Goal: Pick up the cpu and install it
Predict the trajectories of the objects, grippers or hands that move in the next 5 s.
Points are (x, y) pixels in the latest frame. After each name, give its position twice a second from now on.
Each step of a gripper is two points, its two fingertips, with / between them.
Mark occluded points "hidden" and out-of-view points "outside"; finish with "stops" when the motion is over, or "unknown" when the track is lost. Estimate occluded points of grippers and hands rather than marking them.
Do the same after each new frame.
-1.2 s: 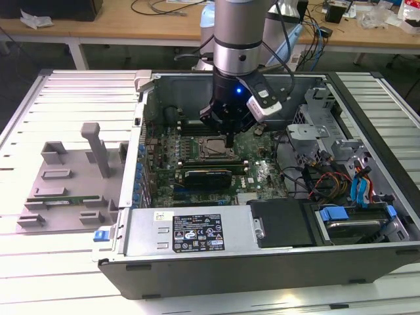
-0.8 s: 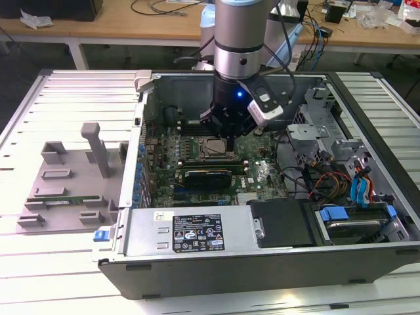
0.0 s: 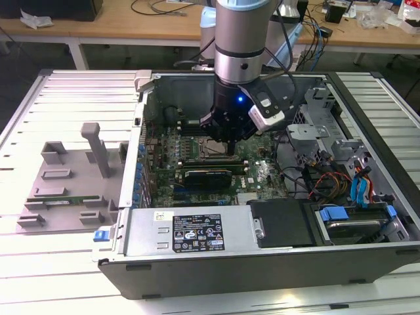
gripper: (230, 154)/(230, 154) (230, 156)/(230, 156) (226, 152)/(225, 152) (223, 154)/(223, 154) (218, 154)/(218, 154) (213, 158)/(212, 158) (208, 160)/(207, 160) (198, 160)/(198, 160) stops

